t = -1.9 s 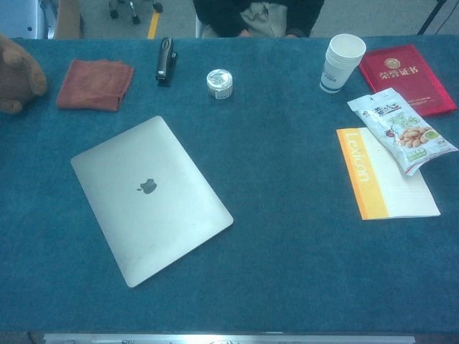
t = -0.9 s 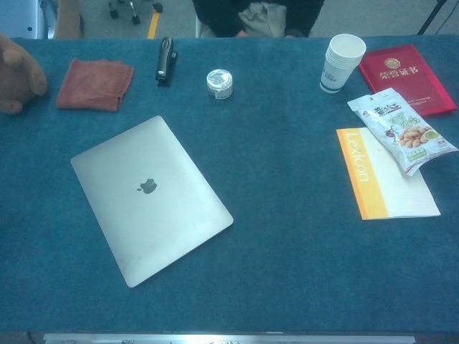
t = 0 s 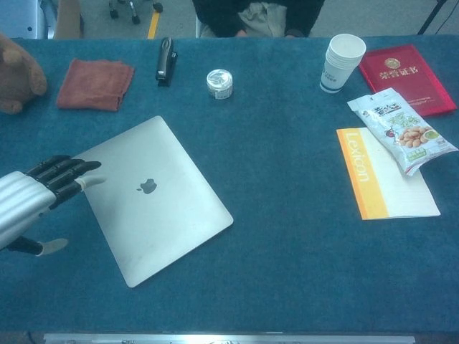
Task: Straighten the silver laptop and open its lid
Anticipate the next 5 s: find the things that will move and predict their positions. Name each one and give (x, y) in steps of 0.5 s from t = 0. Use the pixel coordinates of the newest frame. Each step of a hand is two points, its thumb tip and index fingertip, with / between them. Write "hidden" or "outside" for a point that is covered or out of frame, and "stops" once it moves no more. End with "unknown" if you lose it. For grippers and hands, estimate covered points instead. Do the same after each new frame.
silver laptop: (150, 193) (150, 193) (150, 193) (150, 193) (152, 192) (158, 189) (167, 183) (174, 175) (181, 167) stops
left robot hand: (67, 242)/(104, 179) (90, 244)/(128, 186) (98, 249)/(136, 191) (105, 249)/(143, 190) (115, 248)/(154, 190) (128, 246)/(168, 189) (145, 239)/(185, 183) (158, 230)/(196, 175) (170, 221)/(208, 166) (146, 197)/(185, 144) (176, 166)/(192, 120)

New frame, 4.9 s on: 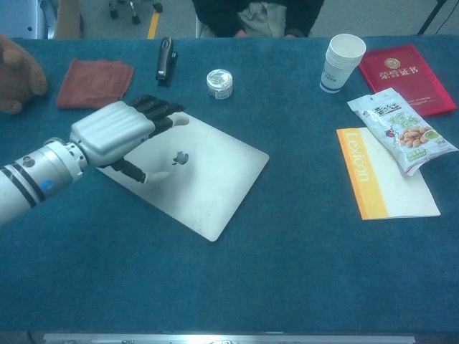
silver laptop: (182, 166) (182, 166) (182, 166) (182, 166) (180, 166) (176, 169) (168, 173) (160, 178) (156, 181) (154, 184) (154, 185)
left robot hand: (170, 173)/(189, 121) (199, 135)/(207, 118) (202, 121)/(205, 106) (187, 118)/(187, 105) (180, 120)/(180, 107) (168, 123)/(168, 109) (149, 125)/(149, 112) (134, 129)/(134, 116) (123, 138)/(124, 124) (114, 142)/(115, 126) (93, 136)/(101, 97)

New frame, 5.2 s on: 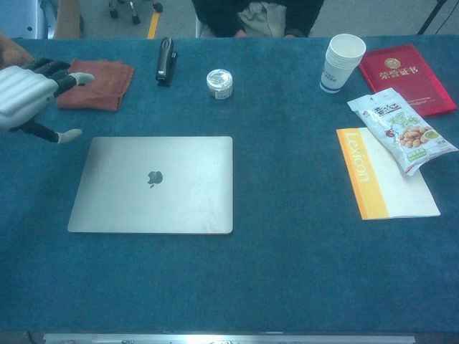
silver laptop: (154, 185) (154, 185) (154, 185) (154, 185) (154, 185) (166, 184) (181, 183) (195, 181) (207, 179) (212, 179) (212, 179)
left robot hand: (81, 132)/(93, 78) (58, 160)/(91, 101) (68, 180)/(105, 124) (76, 184)/(114, 131) (79, 184)/(119, 133) (89, 186)/(129, 134) (104, 187)/(146, 135) (118, 186)/(161, 134) (127, 183)/(171, 132) (117, 173)/(158, 121) (72, 159)/(103, 93)

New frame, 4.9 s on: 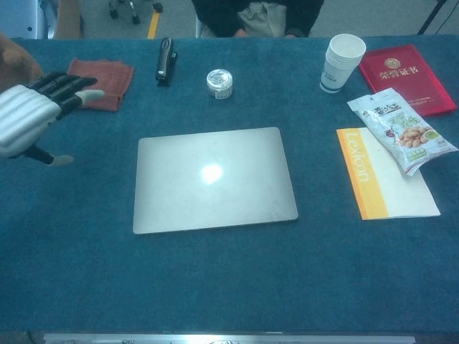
silver laptop: (212, 179) (212, 179) (212, 179) (212, 179) (212, 179) (212, 179) (212, 179) (212, 179) (209, 172) (205, 165) (204, 158)
right robot hand: outside outside (404, 164)/(383, 70) (305, 211)/(264, 128) (256, 231)/(212, 160) (229, 232)/(189, 171) (217, 232)/(178, 174) (215, 230)/(178, 173) (208, 219)/(173, 176) (198, 204)/(162, 165) (195, 188)/(160, 147)

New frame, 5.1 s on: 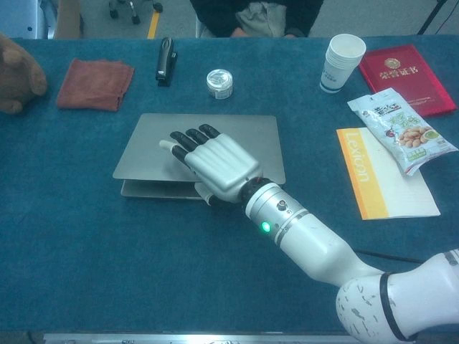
silver laptop: (204, 157) (202, 153) (201, 151) (201, 151) (201, 151) (201, 151) (201, 151) (201, 152) (201, 152) (201, 150) (201, 141)
left robot hand: outside outside (0, 254)/(18, 176) (21, 261)/(60, 187) (53, 264)/(99, 196) (80, 260)/(124, 196) (97, 259)/(139, 197) (108, 260)/(149, 201) stops
right robot hand: (195, 184)/(160, 143) (191, 171)/(156, 130) (191, 167)/(155, 126) (190, 165)/(154, 122) (189, 162)/(154, 119) (189, 160)/(154, 117) (188, 160)/(153, 117) (189, 160)/(154, 116) (195, 154)/(161, 109) (201, 130)/(168, 83) (215, 100)/(185, 53)

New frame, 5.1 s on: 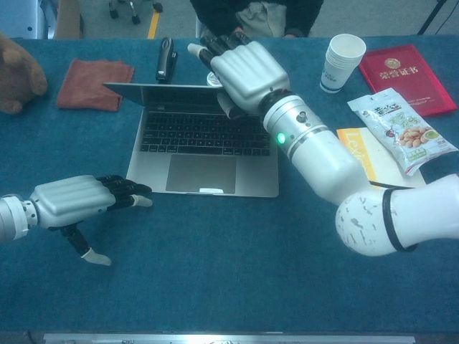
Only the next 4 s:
silver laptop: (202, 138) (202, 118) (203, 108) (204, 104) stops
left robot hand: (110, 262)/(152, 204) (111, 264)/(152, 205) (111, 264)/(152, 205) (108, 262)/(149, 202) (92, 238)/(128, 175) (72, 208)/(100, 142) outside outside outside
right robot hand: (218, 94)/(189, 47) (237, 64)/(212, 15) (255, 40)/(231, 4) (262, 25)/(240, 0) (277, 17)/(257, 0) (357, 18)/(344, 0) (435, 32)/(427, 0) outside outside

